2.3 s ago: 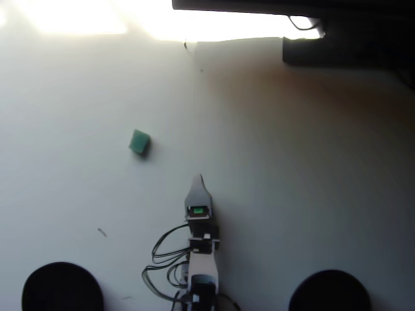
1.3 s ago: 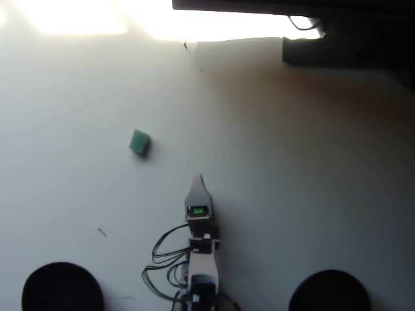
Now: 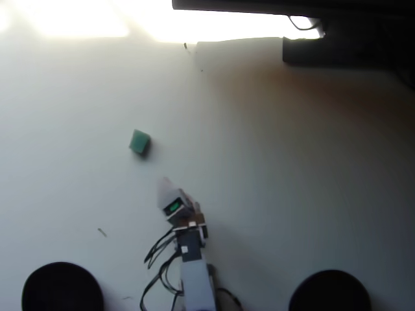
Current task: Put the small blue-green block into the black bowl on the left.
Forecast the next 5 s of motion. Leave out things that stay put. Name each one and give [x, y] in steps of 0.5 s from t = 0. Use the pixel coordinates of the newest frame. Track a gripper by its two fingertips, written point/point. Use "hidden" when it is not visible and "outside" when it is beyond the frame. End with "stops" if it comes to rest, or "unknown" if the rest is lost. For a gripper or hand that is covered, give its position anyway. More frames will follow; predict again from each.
small blue-green block: [139, 142] [139, 142] [139, 142] [139, 142] [139, 142] [142, 143] [116, 175] [90, 217] [71, 282] [72, 302] hidden
gripper: [167, 179]/[180, 200] [140, 174]/[160, 190] [127, 180]/[149, 194] [127, 147]/[147, 163] [131, 149]/[151, 165] [136, 147]/[153, 161] [135, 163]/[141, 167] [96, 231]/[103, 233] [87, 293]/[94, 292] [89, 303]/[97, 302] [69, 258]/[96, 263]

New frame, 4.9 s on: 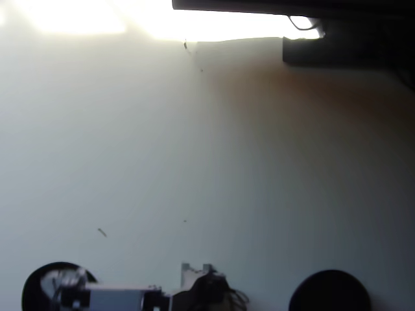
gripper: [66, 278]/[94, 279] [115, 194]/[135, 212] [181, 161]/[185, 184] [192, 173]/[194, 193] [191, 168]/[192, 186] stops

